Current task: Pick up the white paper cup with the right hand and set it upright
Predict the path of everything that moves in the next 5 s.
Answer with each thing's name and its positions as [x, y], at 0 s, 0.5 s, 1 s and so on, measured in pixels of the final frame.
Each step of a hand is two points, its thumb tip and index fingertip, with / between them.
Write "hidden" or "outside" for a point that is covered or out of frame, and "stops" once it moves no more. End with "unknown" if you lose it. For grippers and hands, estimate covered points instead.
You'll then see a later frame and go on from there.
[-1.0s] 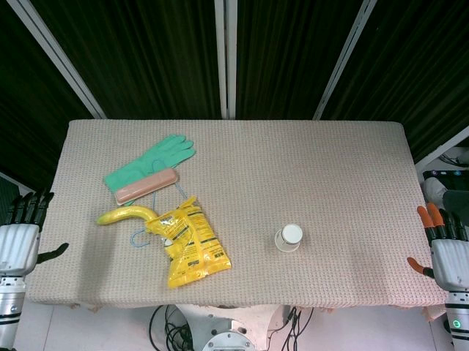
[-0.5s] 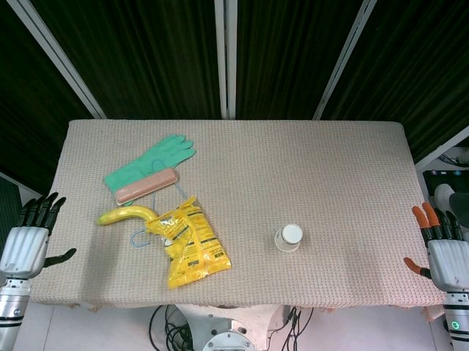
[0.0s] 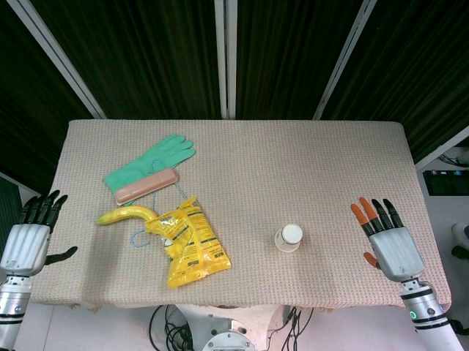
white paper cup: [289, 238] [289, 238] [289, 238] hidden [287, 222] [304, 208] [299, 203] [297, 198] [296, 198] [295, 198] [279, 199]
right robot hand with orange fingertips: [365, 254]/[353, 205] [289, 247]/[273, 222] [278, 248]/[262, 220] [280, 245]/[270, 225] [285, 234]/[285, 214] [304, 229]/[307, 184] [315, 225]/[305, 177] [311, 216]/[295, 173] [299, 211]/[285, 175] [292, 208]/[284, 186] [276, 210]/[277, 186]
human hand with bracelet: outside outside outside outside outside outside outside outside outside [35, 172]/[42, 169] [41, 177]/[49, 177]

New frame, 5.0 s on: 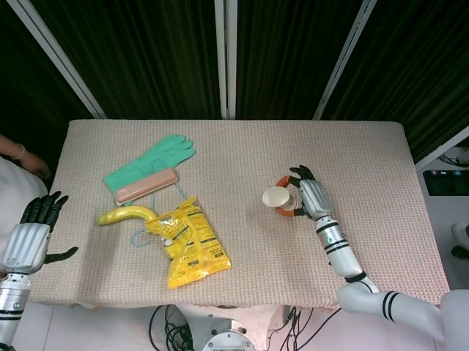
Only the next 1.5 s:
white paper cup: [278, 198] [281, 212] [282, 218] [289, 219]
right robot hand with orange fingertips: [276, 209]/[277, 185] [279, 219]/[280, 197] [282, 233]/[280, 202] [303, 238]/[305, 186]

